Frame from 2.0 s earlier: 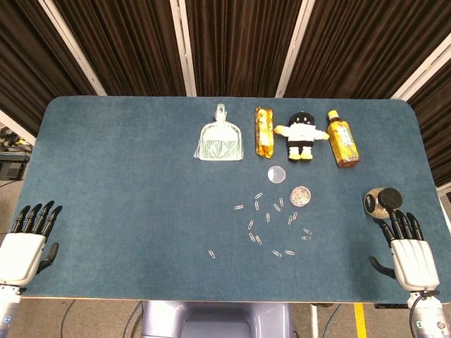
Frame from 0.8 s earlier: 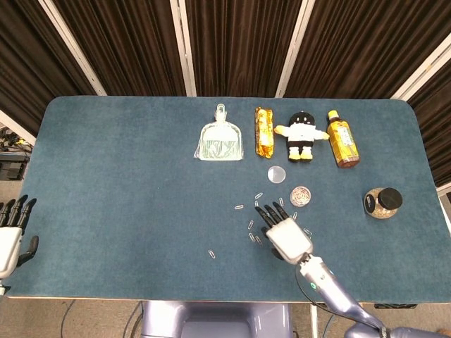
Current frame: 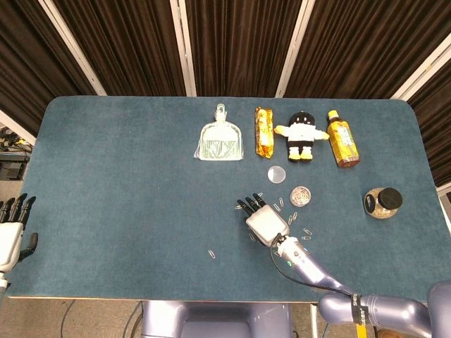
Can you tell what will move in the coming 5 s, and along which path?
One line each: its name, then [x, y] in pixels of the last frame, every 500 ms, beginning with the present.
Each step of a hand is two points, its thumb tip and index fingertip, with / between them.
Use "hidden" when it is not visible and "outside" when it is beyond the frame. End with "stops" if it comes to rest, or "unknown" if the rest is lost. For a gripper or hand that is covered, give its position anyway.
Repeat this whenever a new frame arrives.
left robot hand: [35, 233]/[35, 197] [36, 232]/[35, 196] [38, 232]/[37, 196] [37, 232]/[37, 196] [38, 231]/[38, 196] [40, 231]/[39, 196] [41, 232]/[41, 197] [42, 232]/[43, 197] [42, 233]/[42, 198] [48, 231]/[49, 197] [48, 231]/[49, 197]
right robot hand: [252, 232]/[246, 220] [251, 230]/[245, 219] [250, 229]/[246, 219] [250, 228]/[246, 220] [249, 228]/[247, 221] [251, 227]/[249, 221] [254, 225]/[252, 220] [261, 221]/[259, 215] [277, 207]/[274, 201] [300, 198]/[297, 191] [301, 199]/[298, 193]

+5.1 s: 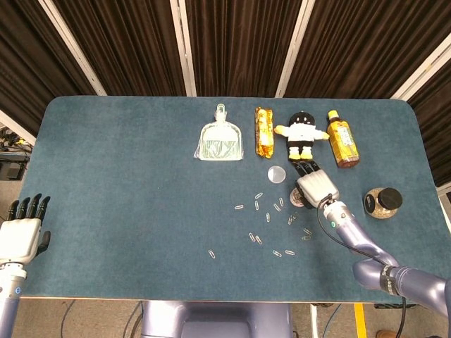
left robot hand: [48, 231]/[49, 196] [50, 231]/[50, 196] [49, 232]/[50, 196] [48, 232]/[49, 196] [44, 231]/[44, 196] [39, 230]/[38, 195] [34, 230]/[32, 194] stops
right robot hand: [302, 199]/[298, 193] [304, 200]/[299, 189] [302, 205]/[294, 189] [287, 215]/[279, 198] [268, 217]/[259, 201] [255, 216]/[247, 201] [244, 213]/[238, 201] [241, 212]/[237, 203] [241, 212]/[238, 206] [243, 213]/[241, 206] [248, 212]/[245, 206]

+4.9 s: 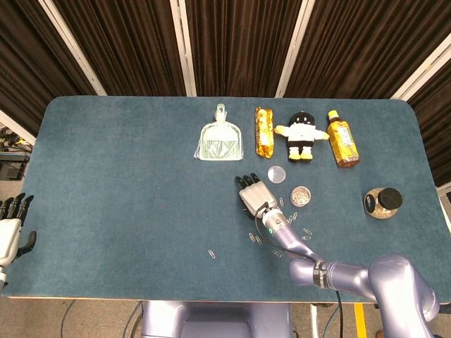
silver paper clip: [246, 209] [249, 209] [257, 205] [268, 199] hidden hidden [301, 195] [300, 196] [300, 196] hidden [300, 196]
left robot hand: [34, 231]/[32, 195] [35, 232]/[34, 196] [35, 232]/[34, 196] [37, 231]/[36, 196] [42, 231]/[42, 195] [44, 230]/[46, 196] [46, 230]/[46, 196] [44, 231]/[44, 196] [43, 231]/[43, 195] [48, 233]/[49, 197] [52, 237]/[55, 201]
right robot hand: [247, 212]/[245, 206] [251, 212]/[248, 206] [259, 207]/[256, 202] [276, 200]/[274, 195] [294, 198]/[292, 192] [301, 198]/[299, 192] [302, 198]/[301, 191] [302, 199]/[296, 178] [303, 203]/[297, 181] [302, 227]/[297, 206] [303, 248]/[301, 232]

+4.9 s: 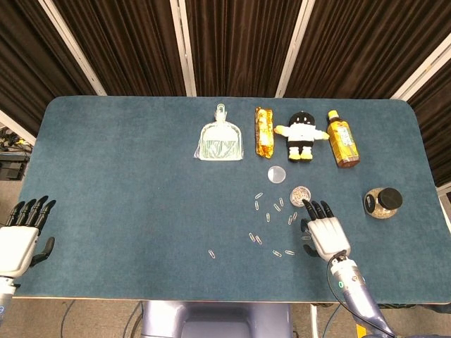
silver paper clip: [290, 252] [290, 252] [290, 252] [289, 252] [289, 252] [289, 252] [289, 252] [292, 249] [295, 240] [299, 219] [301, 203]
right robot hand: [305, 246]/[303, 230] [295, 255]/[294, 240] [289, 259]/[288, 247] [289, 257]/[288, 248] [290, 256]/[288, 249] [290, 256]/[288, 249] [290, 256]/[288, 249] [293, 253]/[292, 246] [295, 244]/[295, 237] [300, 223]/[299, 216] [301, 206]/[300, 200]

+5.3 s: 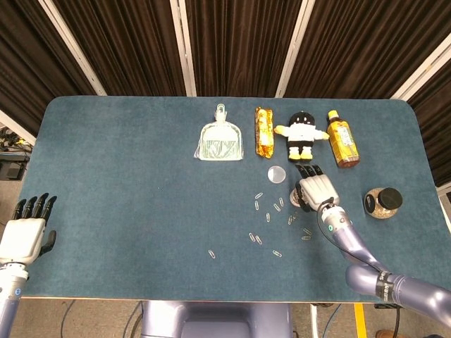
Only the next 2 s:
right robot hand: [300, 201]/[299, 195] [303, 198]/[301, 191] [305, 198]/[302, 188] [322, 208]/[319, 186] [347, 221]/[345, 184]

